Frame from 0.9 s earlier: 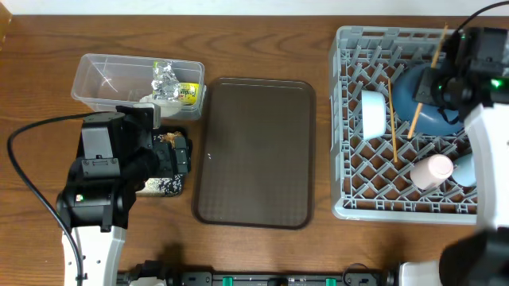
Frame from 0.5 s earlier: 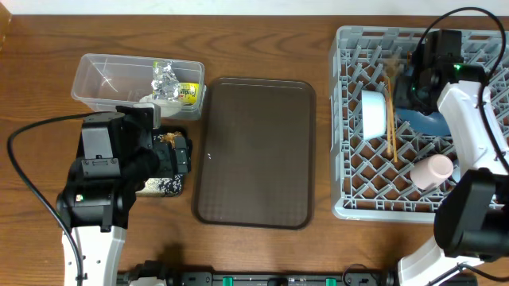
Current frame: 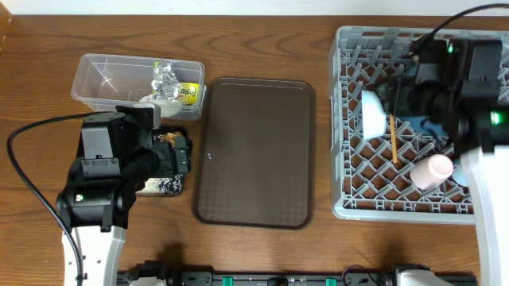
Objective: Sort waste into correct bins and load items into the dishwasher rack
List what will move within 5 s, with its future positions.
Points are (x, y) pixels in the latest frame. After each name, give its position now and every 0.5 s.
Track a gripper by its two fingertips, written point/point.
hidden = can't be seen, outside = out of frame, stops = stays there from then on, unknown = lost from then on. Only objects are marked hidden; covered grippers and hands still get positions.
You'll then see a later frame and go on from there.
robot's left gripper: (150, 142)/(191, 142) (150, 142)/(191, 142) (150, 142)/(191, 142) (150, 142)/(191, 142) (150, 142)/(191, 142) (150, 142)/(191, 142) (150, 142)/(191, 142) (142, 152)/(186, 154) (137, 156)/(182, 159) (143, 159)/(185, 162) (143, 160)/(185, 163)
robot's right gripper: (372, 89)/(401, 87) (346, 136)/(390, 125) (376, 131)/(431, 116) (365, 151)/(415, 136) (368, 161)/(416, 153) (364, 164)/(409, 156) stops

